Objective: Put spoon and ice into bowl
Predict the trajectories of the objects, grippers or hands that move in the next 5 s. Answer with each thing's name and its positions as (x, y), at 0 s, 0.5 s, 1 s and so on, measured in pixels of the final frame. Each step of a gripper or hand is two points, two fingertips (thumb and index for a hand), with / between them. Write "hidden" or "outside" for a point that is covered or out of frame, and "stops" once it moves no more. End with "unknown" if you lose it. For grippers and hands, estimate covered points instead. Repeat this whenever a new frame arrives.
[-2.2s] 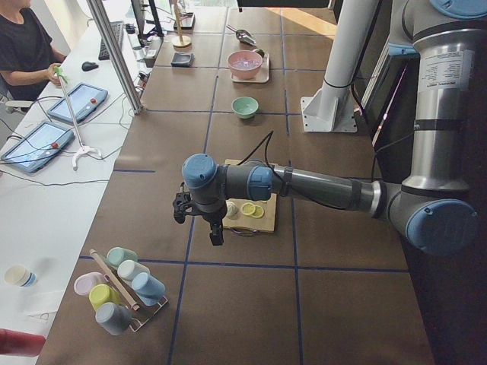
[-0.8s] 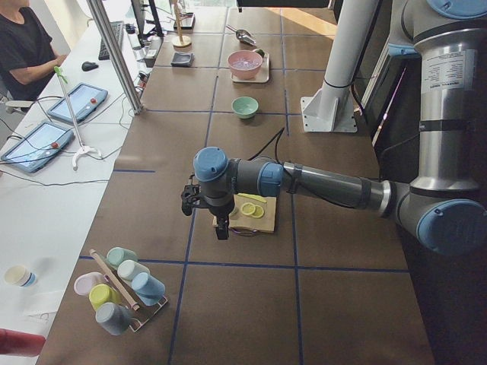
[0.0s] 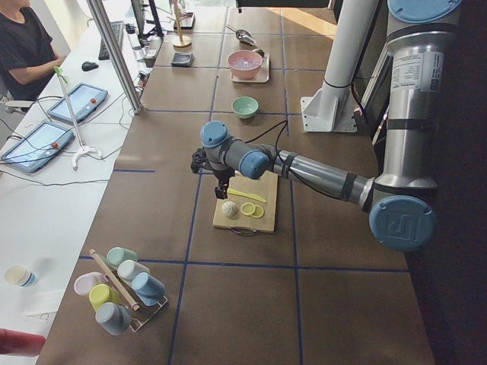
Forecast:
white spoon: hidden hidden hidden (243, 174) (243, 174) (243, 174) (244, 164) (246, 141) (248, 117) (251, 105) (252, 105)
left black gripper: (221, 199)/(223, 196) (225, 193)/(227, 189) (230, 187)/(232, 181) (234, 181)/(236, 174) (234, 180)/(237, 172) (235, 178)/(237, 173) (237, 166)/(238, 164) (240, 143)/(241, 140) (243, 119)/(244, 117) (247, 108)/(248, 106) (246, 105)/(247, 102)
human hand on the left: (65, 58)/(67, 61) (69, 50)/(71, 51) (73, 41)/(76, 41) (77, 33)/(80, 31) (78, 29)/(78, 24) (70, 40)/(71, 38) (63, 56)/(66, 57) stops

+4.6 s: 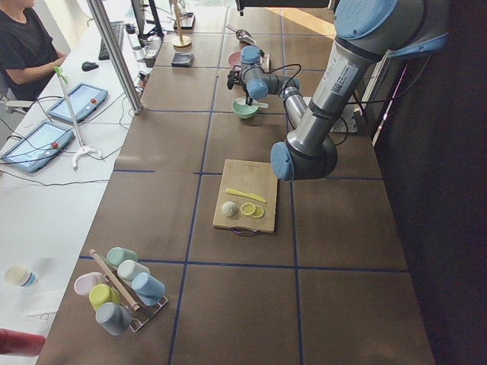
left black gripper: (248, 106)/(249, 103) (246, 105)/(247, 101) (245, 106)/(246, 101) (247, 110)/(248, 106) (249, 114)/(250, 112) (250, 116)/(251, 114) (250, 116)/(251, 114) (250, 116)/(251, 114) (250, 116)/(251, 114) (249, 119)/(250, 117) (247, 124)/(248, 122)
right black gripper: (241, 17)/(241, 15) (241, 18)/(241, 16) (241, 23)/(242, 21) (242, 37)/(243, 36) (243, 52)/(244, 50) (245, 60)/(246, 58) (247, 62)/(248, 60) (247, 62)/(248, 60) (247, 61)/(248, 59) (248, 68)/(248, 67) (248, 80)/(249, 78)
human hand on the left: (63, 58)/(66, 59) (63, 58)/(66, 59) (63, 58)/(66, 59) (63, 58)/(66, 59) (63, 58)/(66, 59) (63, 58)/(66, 59) (62, 61)/(64, 62) (58, 67)/(60, 69) (54, 74)/(56, 76) stops

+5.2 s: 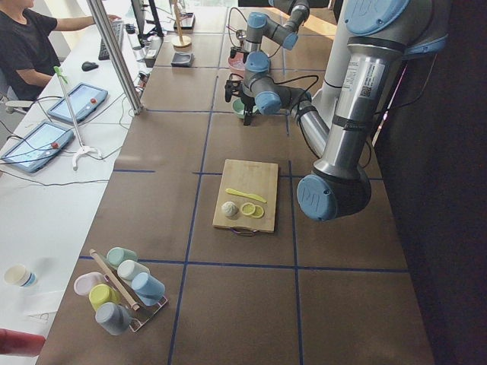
left black gripper: (247, 125)/(247, 123) (247, 126)/(247, 124) (246, 131)/(247, 128) (244, 142)/(246, 140) (241, 156)/(243, 154) (226, 196)/(230, 194) (212, 237)/(218, 235) (209, 256)/(215, 254) (214, 259)/(221, 258) (219, 262)/(226, 262) (220, 264)/(227, 264)
right black gripper: (248, 84)/(249, 82) (249, 90)/(250, 88) (248, 87)/(249, 85) (243, 64)/(244, 62) (239, 43)/(240, 41) outside outside outside outside outside outside

